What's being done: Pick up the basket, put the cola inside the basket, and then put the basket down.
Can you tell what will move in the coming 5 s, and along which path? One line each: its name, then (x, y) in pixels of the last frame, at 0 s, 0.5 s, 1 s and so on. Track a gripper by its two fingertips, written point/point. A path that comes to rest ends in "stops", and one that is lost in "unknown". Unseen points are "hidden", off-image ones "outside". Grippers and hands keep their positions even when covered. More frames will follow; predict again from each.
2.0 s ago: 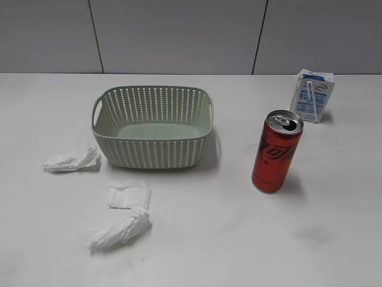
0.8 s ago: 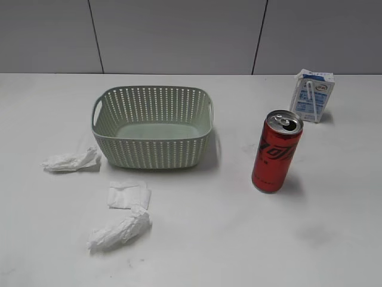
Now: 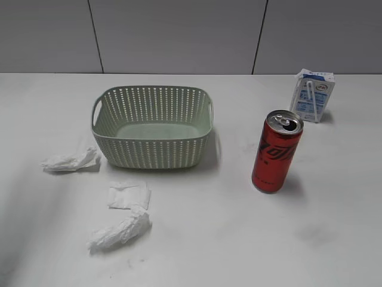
green plastic basket: (152, 127) (152, 127) (154, 130) (155, 132) (156, 134) (146, 129) (140, 142) (134, 155) (128, 167) (133, 175) (133, 175)
robot's left gripper: outside (38, 64)/(70, 68) (79, 111)/(108, 118) (92, 130)/(115, 134) (107, 137)/(107, 137) (89, 139)/(89, 139) (54, 175)/(54, 175) (64, 172)/(64, 172) (68, 178)/(68, 178) (72, 184)/(72, 184) (72, 184)/(72, 184)
robot's right gripper: outside outside outside outside outside outside outside outside (285, 116)/(327, 104) (266, 126)/(307, 118) (260, 138)/(297, 131)

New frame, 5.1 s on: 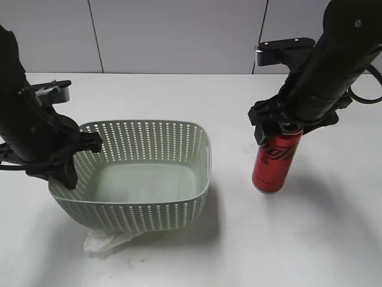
green plastic basket: (133, 175) (135, 164) (159, 159) (172, 147) (174, 147) (172, 151) (172, 149) (187, 137) (191, 139) (194, 143) (195, 143)
red cola can: (277, 151) (285, 140) (276, 33) (223, 102) (199, 128) (188, 131) (187, 128) (199, 119) (202, 122) (206, 126) (207, 127)
crumpled white tissue: (117, 233) (120, 238) stops
robot's left gripper: (72, 184)/(72, 184) (74, 177)/(74, 177) (100, 165)/(100, 165) (117, 148)/(117, 148) (112, 152)/(112, 152) (111, 154)/(111, 154) (111, 154)/(111, 154) (129, 143)/(129, 143) (142, 150)/(143, 150) (127, 144)/(162, 142) (60, 81)/(99, 79)
robot's right gripper: (261, 139)/(295, 133) (270, 131)/(299, 126) (260, 3)/outside (192, 88)/(220, 75) (178, 117)/(206, 102) (178, 32)/(213, 14) (294, 4)/outside outside outside outside outside

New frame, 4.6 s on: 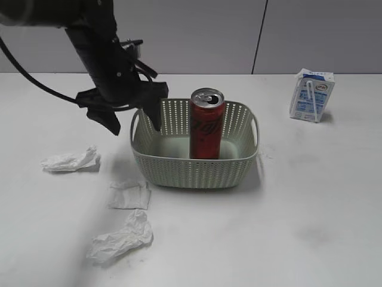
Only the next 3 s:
robot's left gripper: (122, 131)/(158, 129) (18, 67)/(59, 68) outside outside outside outside unknown

